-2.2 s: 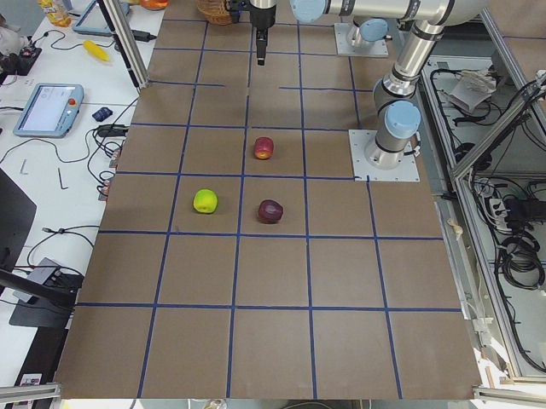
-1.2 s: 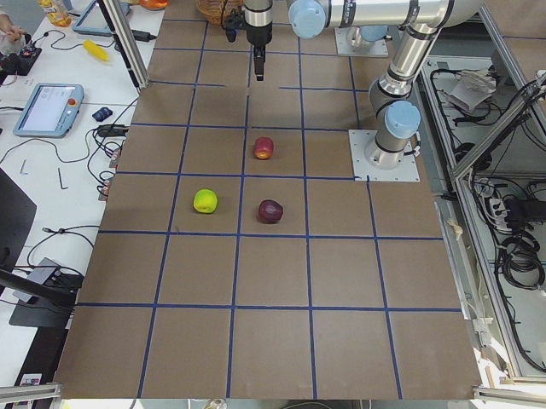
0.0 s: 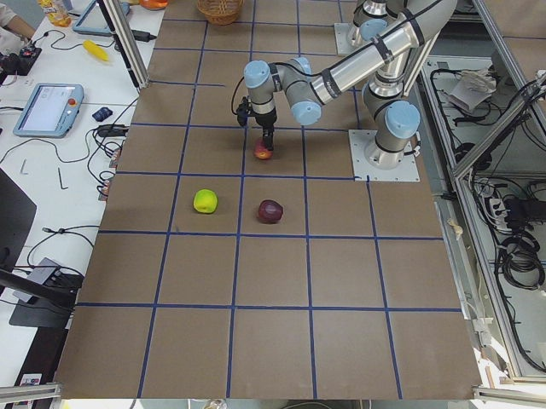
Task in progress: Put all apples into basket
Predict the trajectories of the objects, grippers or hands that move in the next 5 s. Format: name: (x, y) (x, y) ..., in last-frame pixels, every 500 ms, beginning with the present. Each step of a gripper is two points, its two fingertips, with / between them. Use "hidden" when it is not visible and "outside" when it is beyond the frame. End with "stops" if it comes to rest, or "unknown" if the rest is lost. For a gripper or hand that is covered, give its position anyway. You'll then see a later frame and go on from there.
red-yellow apple: (264, 148) (263, 149) (259, 140) (251, 115) (250, 94) (254, 81) (256, 76) (257, 77) (257, 78) hidden hidden
robot's left gripper: (271, 150)/(272, 132) (269, 156)/(269, 140) (267, 155)/(267, 143) (257, 126)/(256, 114) (256, 93)/(251, 82) (261, 78)/(255, 68) (267, 82)/(258, 68) (261, 74)/(252, 60) (257, 77)/(251, 61) (257, 105)/(255, 87) (259, 155)/(260, 135)
robot's right gripper: outside outside outside outside outside outside (248, 2)/outside (244, 15)/(248, 4) (247, 28)/(249, 17) (245, 49)/(248, 38) (249, 73)/(251, 60)

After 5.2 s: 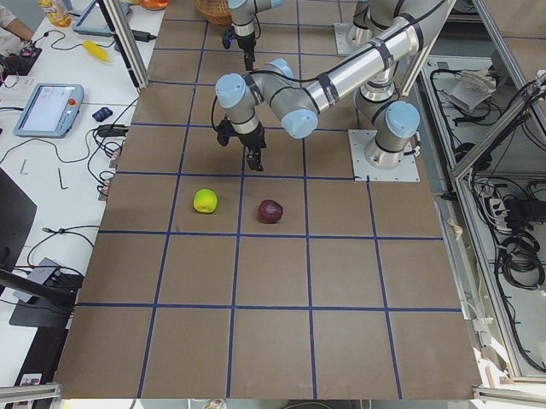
red-yellow apple: hidden (258, 78) (252, 63) (244, 40) (235, 16) hidden hidden hidden hidden hidden hidden
dark red apple: (270, 211) (270, 211) (270, 210) (268, 207) (267, 204) (261, 164) (256, 122) (254, 96) (254, 83) stops
robot's left gripper: (261, 169)/(264, 148) (256, 209)/(265, 188) (262, 224)/(271, 203) (267, 228)/(274, 208) (265, 215)/(270, 198) (256, 168)/(258, 151) (257, 125)/(255, 110) (256, 103)/(251, 90) (257, 92)/(251, 80) (258, 91)/(252, 77) (254, 80)/(247, 64)
robot's right gripper: (252, 76)/(253, 63) (257, 83)/(258, 71) (258, 85)/(259, 74) (253, 74)/(254, 66) (233, 24)/(238, 17) outside outside outside outside outside outside

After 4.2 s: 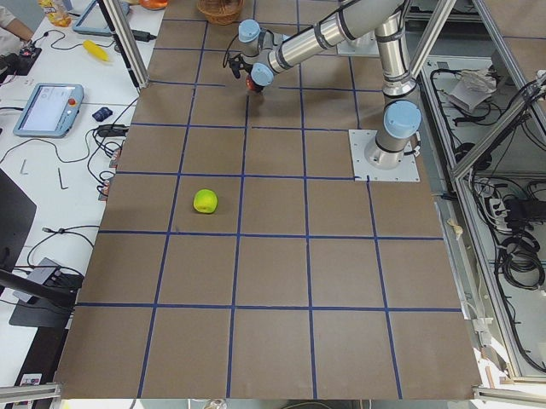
green apple: (205, 201) (205, 201) (205, 201) (205, 201) (205, 201) (205, 201) (205, 201) (205, 201) (206, 191) (208, 180) (215, 154)
robot's left gripper: (258, 92)/(253, 80) (256, 86)/(249, 71) (252, 80)/(246, 64) (247, 105)/(246, 88) (235, 156)/(241, 138) (204, 180)/(214, 161) (196, 201)/(207, 181) (202, 212)/(212, 192) (203, 214)/(211, 197) (208, 196)/(215, 180) (218, 164)/(222, 149)
robot's right gripper: outside outside outside (232, 9)/outside (248, 46)/(247, 35) (255, 71)/(254, 59) (255, 82)/(254, 72) (254, 87)/(253, 76) (245, 66)/(245, 57) (227, 7)/outside outside

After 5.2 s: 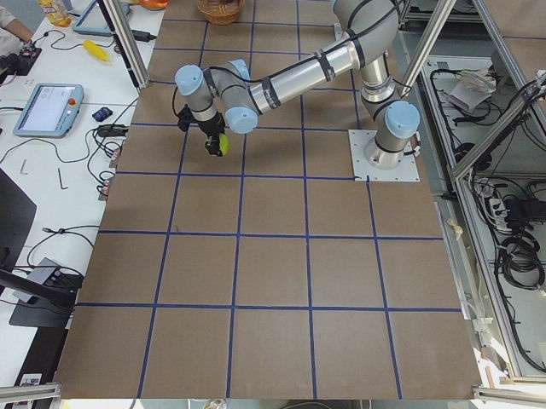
green apple: (218, 144) (228, 113) (237, 97) (244, 89) (251, 82) stops
robot's left gripper: (222, 154)/(225, 139) (235, 122)/(234, 109) (240, 97)/(237, 86) (250, 85)/(246, 74) (258, 87)/(254, 74) (259, 71)/(255, 55) (270, 62)/(270, 43) (272, 62)/(273, 45) (268, 60)/(269, 42) (270, 63)/(271, 46) (270, 63)/(271, 47)
robot's right gripper: outside outside outside outside outside outside (233, 5)/outside (249, 43)/(248, 31) (257, 69)/(255, 57) (255, 81)/(253, 69) (255, 85)/(252, 74)

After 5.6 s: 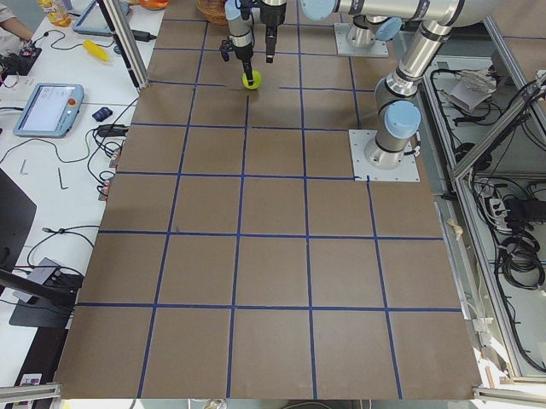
green apple: (252, 79) (237, 37) (231, 17) (229, 9) stops
robot's right gripper: (251, 86)/(250, 76) (235, 46)/(235, 36) (225, 3)/outside outside (224, 2)/outside outside outside outside outside outside outside

